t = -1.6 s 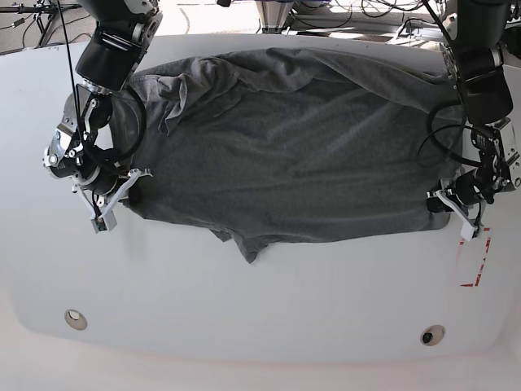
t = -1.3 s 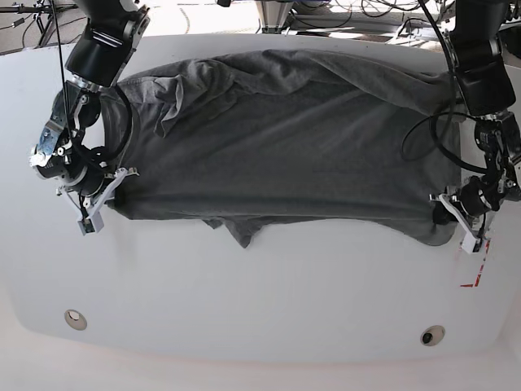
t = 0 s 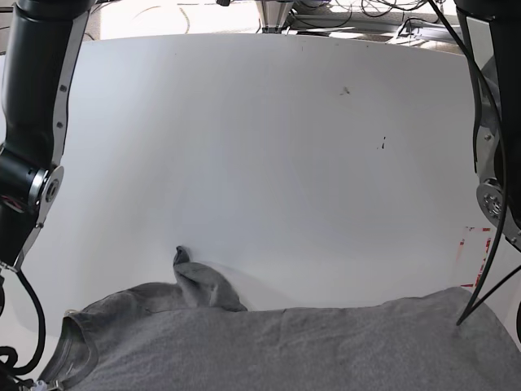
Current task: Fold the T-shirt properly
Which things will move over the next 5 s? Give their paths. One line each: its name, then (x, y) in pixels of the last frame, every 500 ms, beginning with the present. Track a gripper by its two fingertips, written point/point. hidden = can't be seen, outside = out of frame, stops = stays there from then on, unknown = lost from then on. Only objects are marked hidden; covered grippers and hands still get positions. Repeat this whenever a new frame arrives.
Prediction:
grey T-shirt: (281, 358) (285, 345) (290, 332) (295, 319) (281, 250) (278, 214) (278, 199) (274, 182) (271, 171) (272, 167) (274, 164)
robot's left gripper: outside outside outside (517, 367)/(517, 367) (493, 273)/(492, 273) (481, 200)/(481, 200) (480, 165)/(479, 165) (480, 149)/(480, 149) (478, 150)/(478, 150) (496, 151)/(465, 136) (515, 176)/(483, 163)
robot's right gripper: outside outside outside (55, 317)/(53, 318) (77, 245)/(76, 245) (100, 185)/(99, 185) (108, 146)/(107, 147) (118, 109)/(117, 109) (128, 90)/(115, 95) (137, 91)/(103, 107) (146, 114)/(112, 129)

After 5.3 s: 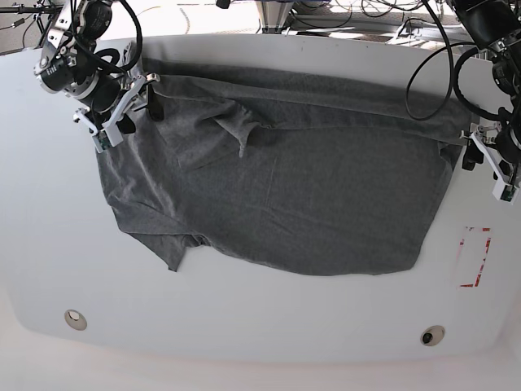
grey T-shirt: (274, 164) (272, 164) (270, 169) (266, 177) stops
robot's left gripper: (490, 182)/(465, 173) (458, 151)/(447, 147) (459, 124)/(449, 120) (451, 117)/(441, 113) (450, 117)/(441, 113) (453, 127)/(441, 121) (460, 141)/(439, 132) stops
robot's right gripper: (160, 119)/(136, 128) (137, 94)/(135, 95) (120, 119)/(118, 119) (104, 135)/(102, 136) (92, 145)/(89, 146) (146, 159)/(109, 174) (179, 183)/(146, 195) (187, 191)/(157, 201) (187, 186)/(168, 192) (172, 203)/(171, 203) (168, 216)/(167, 217)

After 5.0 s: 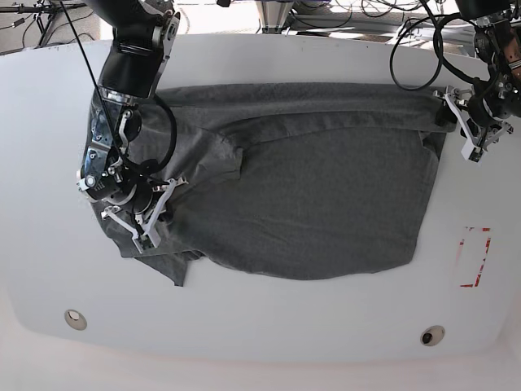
robot's left gripper: (460, 140)/(438, 131) (460, 140)/(438, 131) (443, 147)/(421, 137) (432, 137)/(410, 128) (431, 131)/(413, 124) (430, 129)/(414, 123) (430, 129)/(414, 123) (432, 129)/(417, 123) stops
robot's right gripper: (168, 216)/(167, 217) (169, 223)/(154, 228) (136, 185)/(94, 199) (114, 109)/(73, 114) (129, 98)/(89, 101) (128, 101)/(87, 104) (125, 100)/(87, 102) (104, 103)/(74, 106) (84, 112)/(56, 115) (71, 124)/(43, 131) (39, 128)/(11, 138)

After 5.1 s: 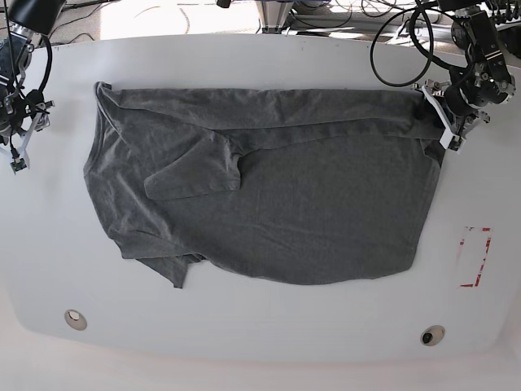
grey T-shirt: (262, 180) (262, 180) (262, 180) (262, 180) (262, 180) (262, 175) (261, 162) (261, 149) (261, 144) stops
robot's left gripper: (434, 128)/(419, 122) (434, 127)/(419, 121) (435, 127)/(419, 121) (435, 127)/(420, 121) (435, 127)/(420, 121) (440, 114)/(425, 109) (449, 99)/(434, 94) (450, 83)/(435, 77) (465, 76)/(449, 70) (488, 106)/(461, 97) (506, 172)/(477, 166)
robot's right gripper: (37, 129)/(9, 139) (57, 132)/(27, 142) (116, 133)/(84, 139) (138, 132)/(111, 136) (143, 130)/(131, 131) (134, 117)/(123, 118) (121, 100)/(110, 102) (118, 84)/(107, 87) (115, 84)/(103, 87) (118, 121)/(80, 130) (107, 192)/(72, 194)

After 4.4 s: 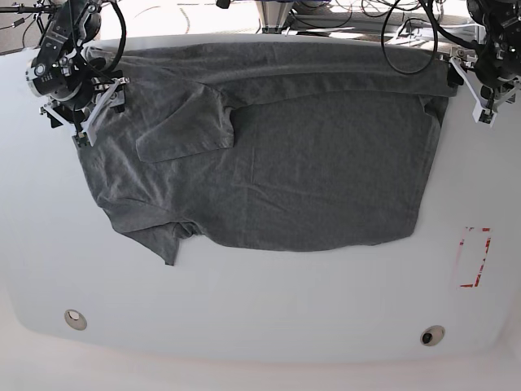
grey T-shirt: (261, 143) (261, 143) (261, 143) (261, 143) (262, 143) (262, 143) (263, 143) (265, 146) (268, 154) (271, 163) (274, 167)
robot's left gripper: (483, 101)/(456, 92) (504, 153)/(476, 145) (502, 230)/(473, 224) (497, 235)/(470, 231) (490, 230)/(464, 227) (467, 245)/(438, 246) (420, 235)/(394, 237) (405, 236)/(378, 237) (376, 232)/(375, 232) (407, 253)/(406, 253) (423, 261)/(422, 260)
robot's right gripper: (118, 113)/(84, 122) (108, 177)/(72, 181) (104, 225)/(75, 219) (119, 218)/(92, 209) (136, 217)/(109, 209) (139, 212)/(136, 211) (140, 213)/(137, 212) (140, 215)/(137, 214) (140, 218)/(137, 218) (132, 233)/(131, 233) (121, 240)/(119, 240)

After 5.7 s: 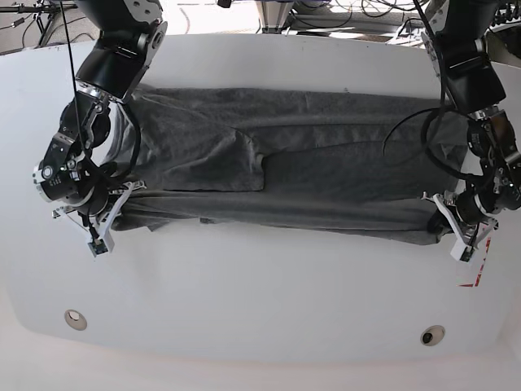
grey T-shirt: (283, 161) (288, 149) (294, 136) (299, 123) (303, 121) (308, 119) (308, 119) (308, 119) (309, 118) (311, 116) (313, 115)
robot's left gripper: (435, 238)/(434, 238) (453, 206)/(451, 205) (458, 175)/(457, 174) (463, 156)/(462, 155) (488, 154)/(458, 138) (507, 167)/(478, 152) outside/(494, 149) (518, 158)/(488, 147) (517, 158)/(487, 147) (513, 157)/(483, 146) (510, 156)/(481, 145)
robot's right gripper: (118, 219)/(116, 219) (132, 179)/(130, 179) (142, 150)/(140, 151) (147, 130)/(138, 133) (163, 135)/(128, 147) (190, 168)/(158, 176) (211, 177)/(182, 181) (225, 176)/(209, 178) (241, 190)/(241, 190) (279, 148)/(278, 148) (279, 98)/(264, 113)

